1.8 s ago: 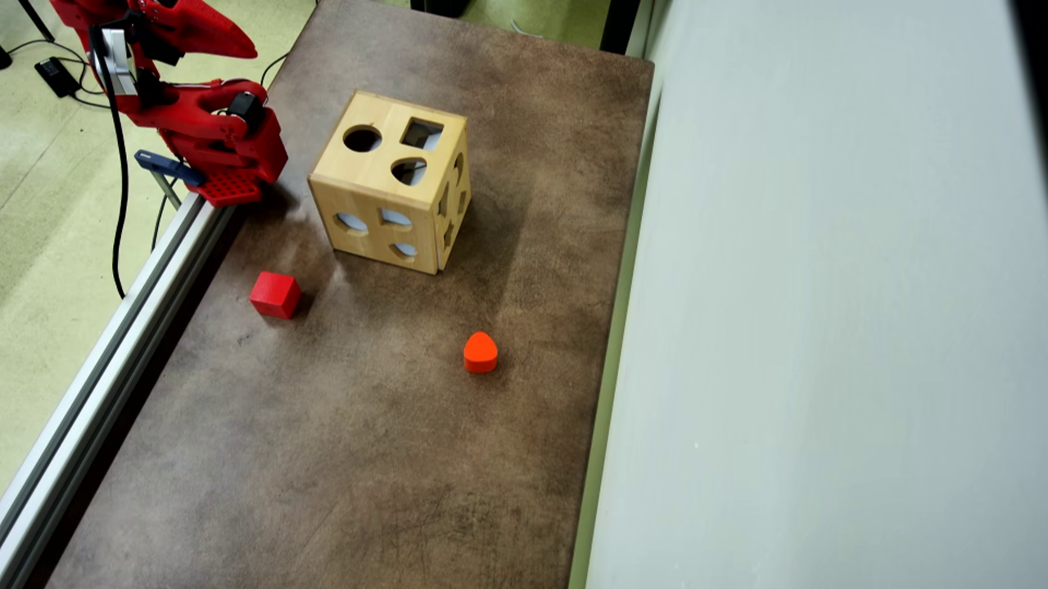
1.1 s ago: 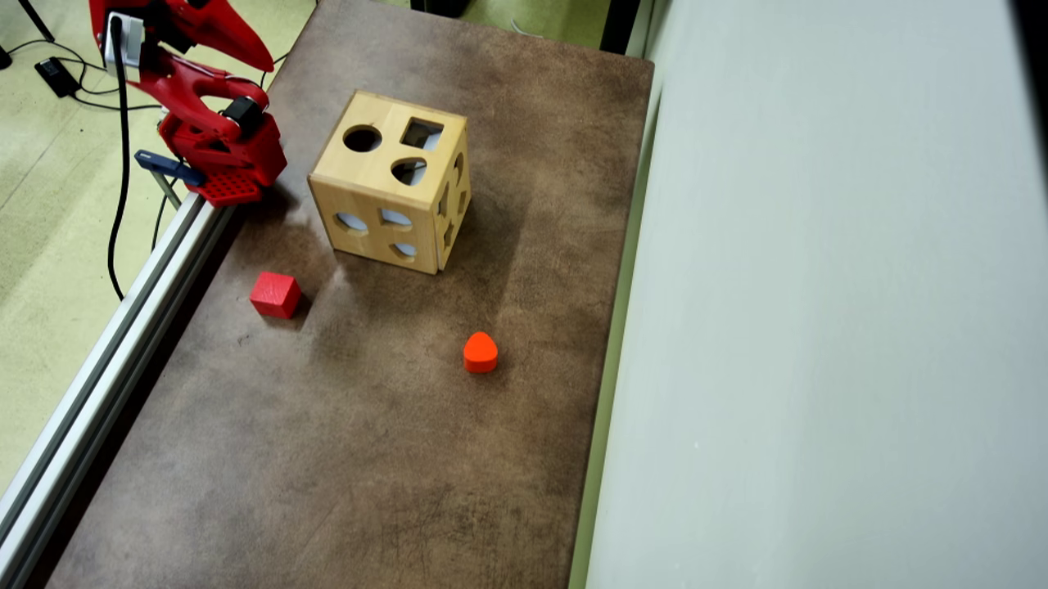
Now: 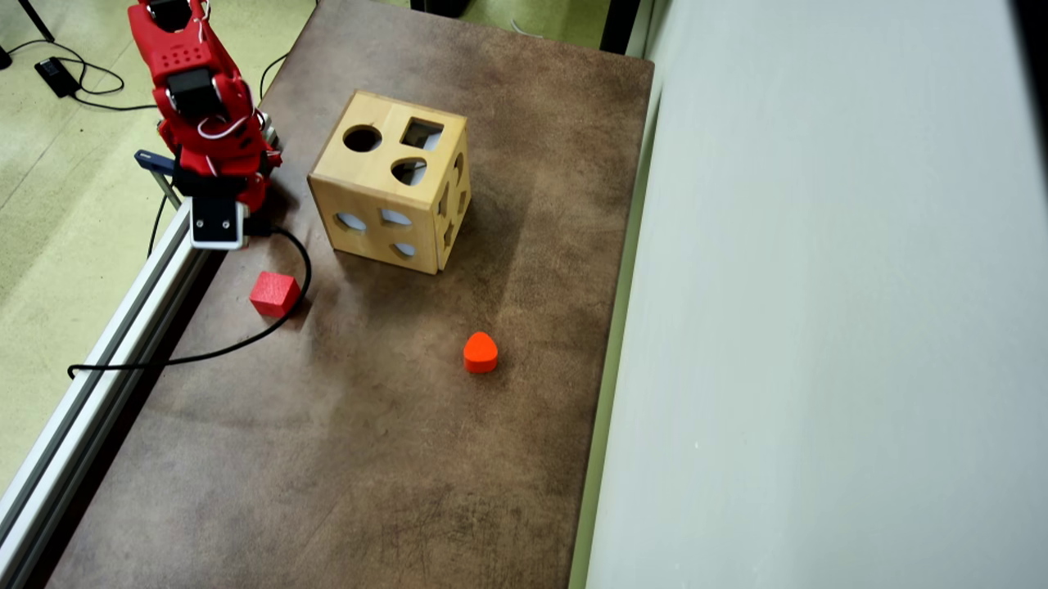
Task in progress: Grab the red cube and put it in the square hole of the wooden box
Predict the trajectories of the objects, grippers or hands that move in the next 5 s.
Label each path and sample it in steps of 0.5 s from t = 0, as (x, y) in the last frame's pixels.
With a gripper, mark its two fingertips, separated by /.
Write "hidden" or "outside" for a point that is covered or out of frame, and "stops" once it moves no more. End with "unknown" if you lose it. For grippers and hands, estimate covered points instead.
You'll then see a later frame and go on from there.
gripper: (248, 207)/(250, 207) (261, 258)/(262, 258) (243, 262)/(245, 262) (228, 247)/(258, 255) (223, 262)/(252, 272) (228, 274)/(255, 289) (249, 279)/(278, 293) (254, 267)/(286, 277) (253, 266)/(288, 277) (248, 266)/(292, 283) (253, 277)/(296, 294)

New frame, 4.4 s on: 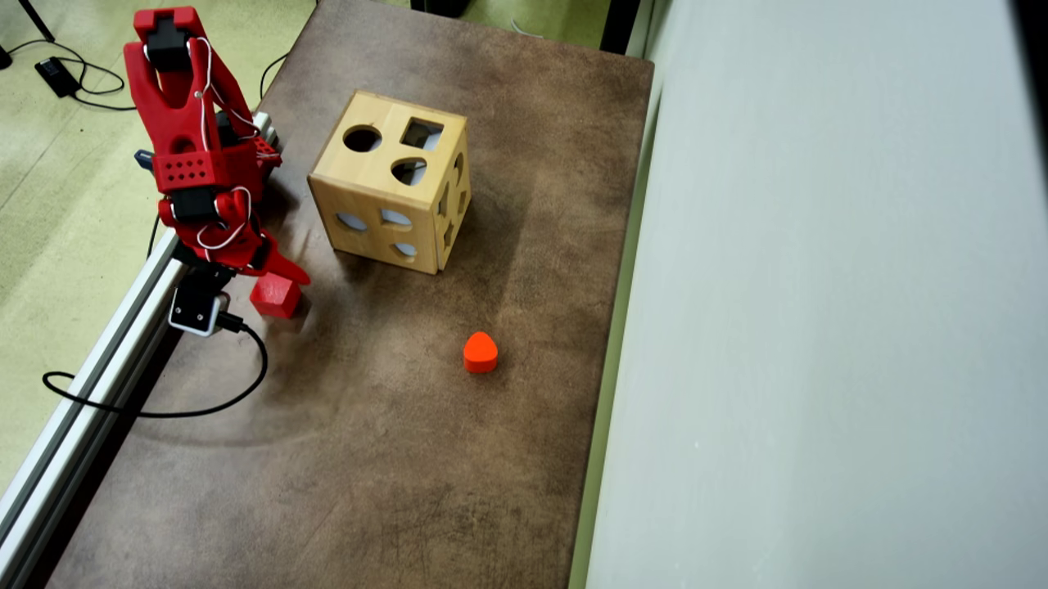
red cube: (275, 294) (275, 294) (275, 294) (275, 294) (275, 294) (273, 294) (262, 282) (243, 233) (255, 181) (324, 158) (384, 141)
gripper: (246, 265)/(291, 283) (252, 276)/(296, 293) (253, 276)/(297, 293) (254, 286)/(297, 302) (256, 284)/(299, 300) (256, 285)/(281, 294) (255, 284)/(277, 293) (227, 220)/(249, 230) (223, 183)/(240, 192) (312, 158)/(332, 165) (367, 146)/(389, 155)

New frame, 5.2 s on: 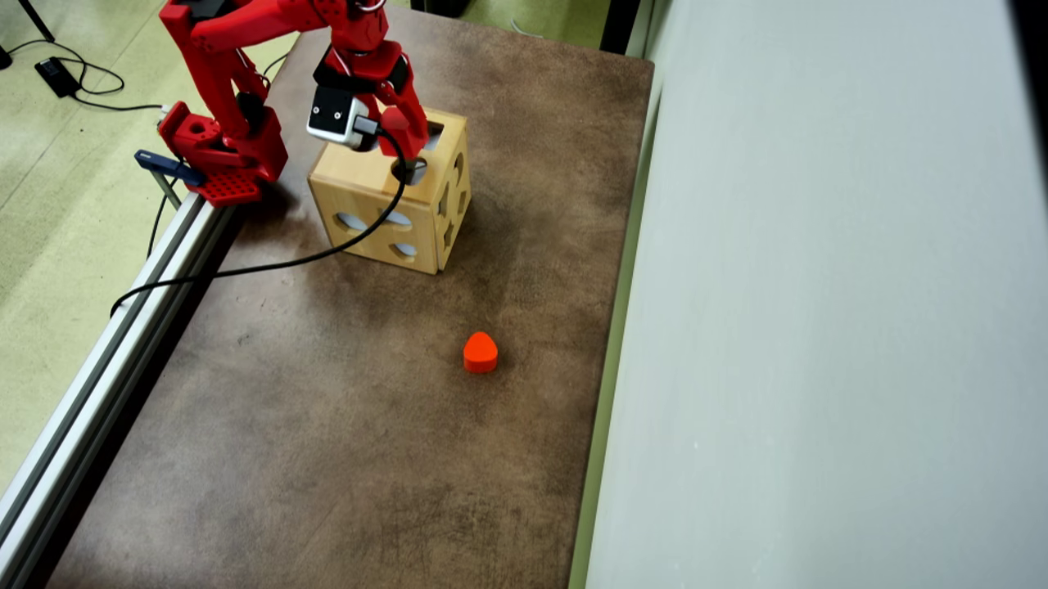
gripper: (382, 134)/(405, 141) (392, 121)/(415, 127) (398, 120)/(420, 127) (403, 121)/(426, 128) (407, 118)/(429, 124) (401, 122)/(431, 131) (395, 116)/(430, 127) (279, 3)/outside outside (213, 15)/outside (233, 43)/(225, 25)

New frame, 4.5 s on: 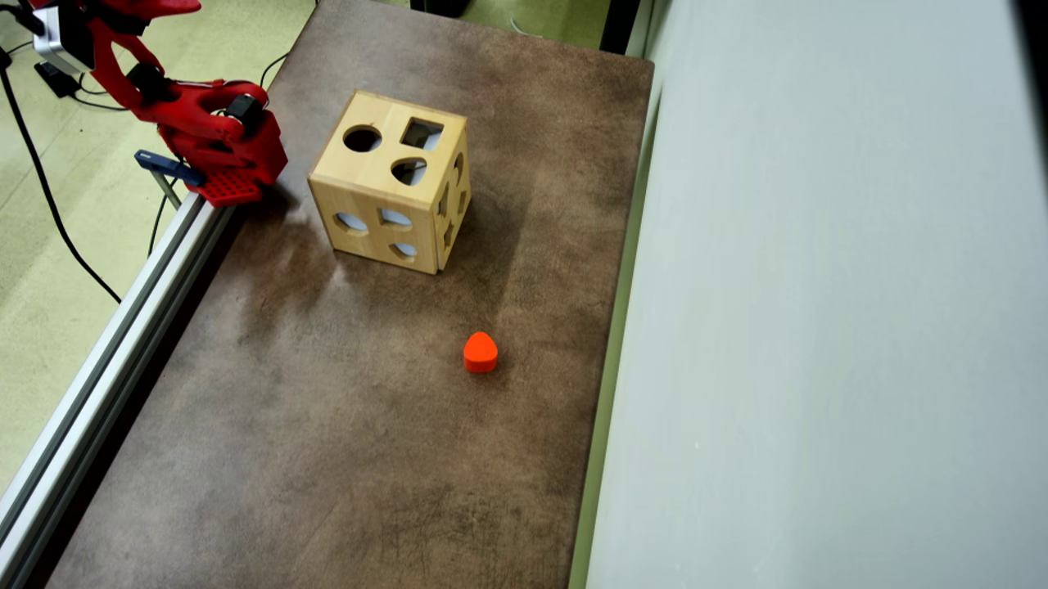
gripper: (213, 15)/outside (233, 43)/(225, 25) (252, 70)/(252, 69) stops

